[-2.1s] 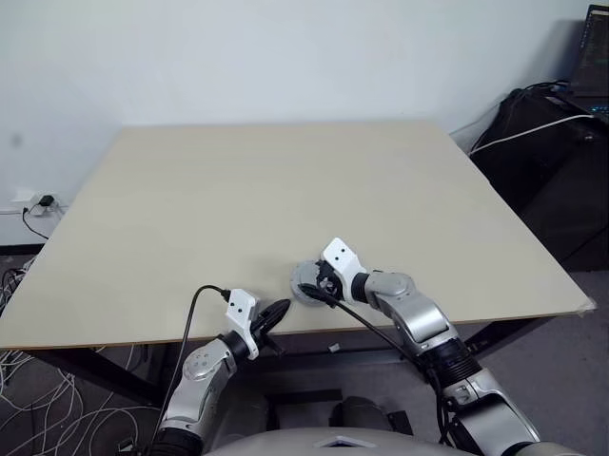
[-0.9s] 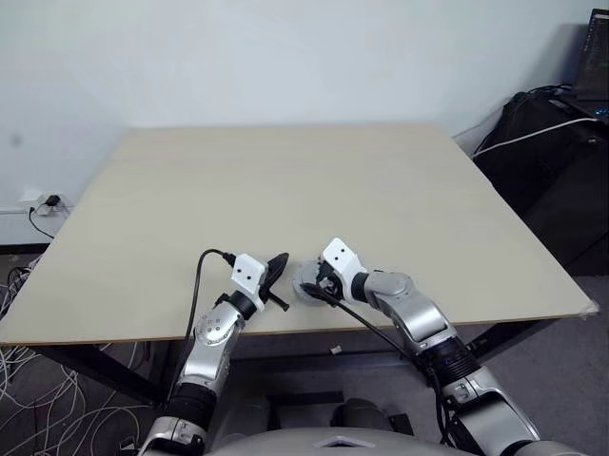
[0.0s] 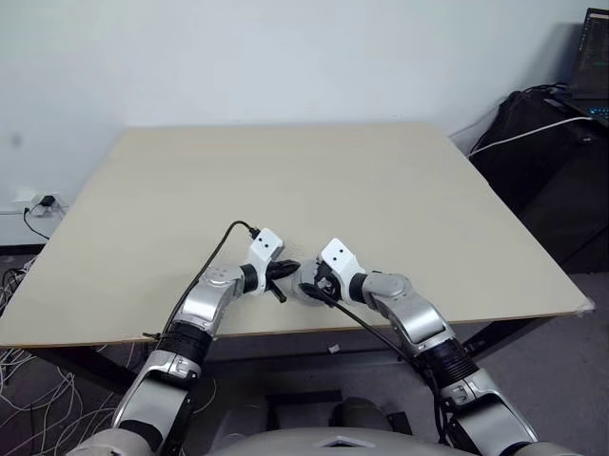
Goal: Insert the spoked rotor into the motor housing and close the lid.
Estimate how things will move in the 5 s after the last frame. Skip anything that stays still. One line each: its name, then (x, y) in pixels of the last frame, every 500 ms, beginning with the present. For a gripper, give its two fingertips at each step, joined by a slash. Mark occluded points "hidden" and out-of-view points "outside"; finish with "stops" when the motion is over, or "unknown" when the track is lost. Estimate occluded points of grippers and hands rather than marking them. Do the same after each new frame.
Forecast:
left gripper: (297, 261)/(301, 264) (300, 263)/(304, 266) (304, 264)/(307, 268) (307, 266)/(310, 269) (308, 266)/(311, 270) (308, 267)/(312, 270) (308, 267)/(311, 270) (305, 267)/(308, 270) (303, 266)/(306, 270) stops
right gripper: (299, 285)/(319, 262) (298, 286)/(320, 261) (297, 287)/(322, 261) (301, 283)/(327, 258) (313, 281)/(337, 264) (350, 277)/(362, 293) (342, 278)/(357, 296) (333, 278)/(351, 297) (322, 278)/(340, 298) (313, 276)/(329, 298) (313, 272)/(326, 298)

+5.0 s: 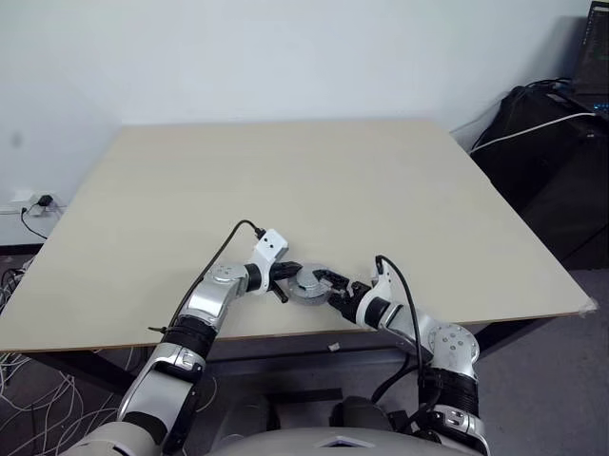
grey round motor housing with lid: (310, 284) (308, 286) (305, 288) (300, 289) (294, 291) (283, 269) (275, 251) (274, 244) (278, 244) (283, 258) (286, 268)
left gripper: (300, 264)/(304, 267) (299, 263)/(302, 267) (299, 262)/(302, 266) (271, 247)/(274, 250) (246, 245)/(249, 247) (271, 272)/(271, 276) (278, 279)/(276, 286) (271, 281)/(273, 295) (285, 294)/(304, 304) (302, 298)/(320, 319) (264, 257)/(290, 267)
right gripper: (313, 272)/(326, 298) (311, 283)/(319, 299) (307, 286)/(316, 302) (303, 286)/(312, 303) (299, 287)/(307, 303) (292, 265)/(300, 283) (287, 248)/(295, 267) (287, 241)/(294, 260) (289, 241)/(296, 259) (292, 255)/(298, 272) (292, 264)/(299, 279)

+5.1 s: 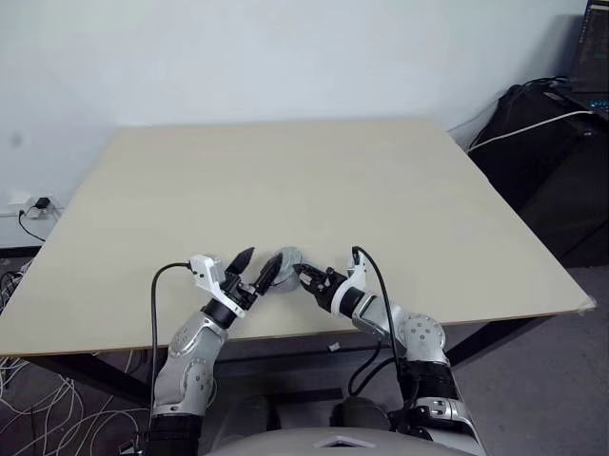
grey round motor housing with lid: (286, 270) (292, 280) (293, 282) (293, 281) (292, 280) (293, 281) (295, 284) stops
left gripper: (254, 247)/(283, 253) (242, 245)/(272, 249) (241, 243)/(271, 247) (237, 241)/(269, 244) (234, 242)/(264, 245) (234, 244)/(264, 246) (233, 244)/(264, 247) (235, 245)/(265, 248) (247, 250)/(268, 255) (258, 255)/(270, 261) (269, 264)/(273, 268)
right gripper: (292, 265)/(299, 280) (302, 275)/(313, 293) (317, 263)/(345, 264) (296, 277)/(324, 264) (277, 279)/(302, 266) (275, 281)/(299, 266) (278, 284)/(302, 269) stops

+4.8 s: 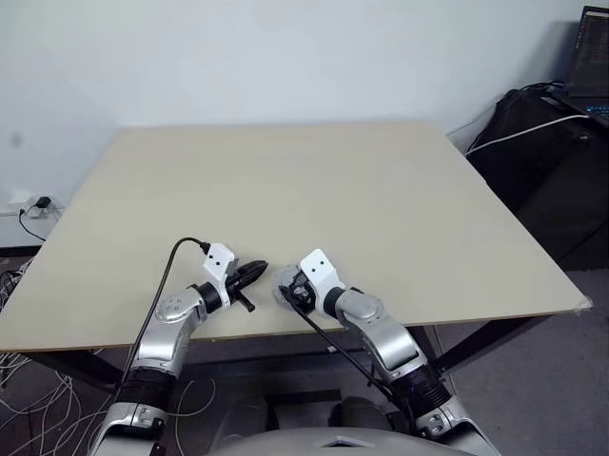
left gripper: (265, 260)/(268, 264) (277, 271)/(281, 274) (281, 273)/(284, 276) (281, 272)/(284, 276) (282, 272)/(285, 276) (284, 272)/(287, 276) (285, 273)/(288, 277) (285, 274)/(288, 277) (285, 274)/(288, 277) (281, 272)/(283, 276) (277, 271)/(280, 275)
right gripper: (279, 286)/(303, 272) (279, 286)/(303, 272) (279, 286)/(303, 272) (277, 289)/(303, 269) (273, 282)/(302, 261) (287, 279)/(315, 267) (315, 280)/(335, 288) (318, 284)/(335, 301) (306, 282)/(323, 302) (298, 278)/(314, 301) (294, 279)/(309, 303)

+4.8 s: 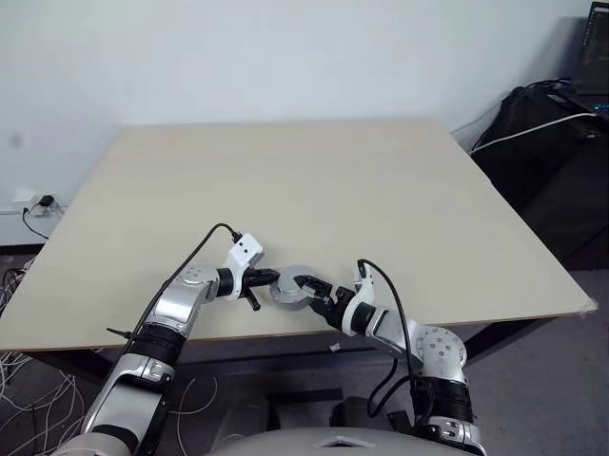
grey round motor housing with lid: (293, 287) (292, 286) (291, 285) (291, 284) (291, 281) (291, 279) (285, 273) (276, 265) (268, 258) (265, 264) (261, 269)
left gripper: (278, 272)/(281, 276) (277, 271)/(279, 275) (275, 270)/(278, 274) (275, 270)/(277, 274) (270, 269)/(271, 274) (265, 269)/(264, 274) (265, 278)/(265, 288) (263, 280)/(266, 295) (259, 281)/(266, 300) (253, 272)/(261, 293) (249, 264)/(257, 288)
right gripper: (293, 277)/(309, 303) (295, 282)/(308, 303) (298, 287)/(307, 302) (299, 289)/(306, 302) (299, 286)/(307, 300) (300, 284)/(307, 298) (293, 279)/(301, 293) (286, 272)/(293, 286) (280, 266)/(286, 280) (276, 271)/(284, 286) (273, 276)/(281, 291)

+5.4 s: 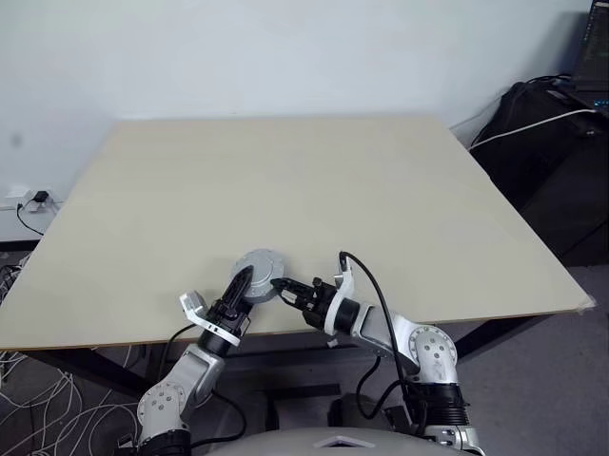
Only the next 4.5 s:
grey round motor housing with lid: (258, 276) (259, 274) (230, 259) (201, 244) (191, 240) (188, 247) (187, 250) stops
left gripper: (252, 265)/(257, 288) (252, 264)/(257, 287) (223, 251)/(227, 270) (194, 237)/(197, 253) (185, 231)/(188, 247) (182, 233)/(186, 252) (167, 238)/(175, 262) (181, 264)/(178, 285) (245, 275)/(215, 281) (261, 264)/(223, 256)
right gripper: (270, 281)/(279, 295) (270, 277)/(279, 294) (278, 269)/(288, 288) (285, 261)/(296, 282) (288, 257)/(300, 280) (287, 257)/(299, 279) (286, 258)/(298, 280) (287, 260)/(301, 284) (302, 263)/(326, 276) (321, 263)/(356, 258)

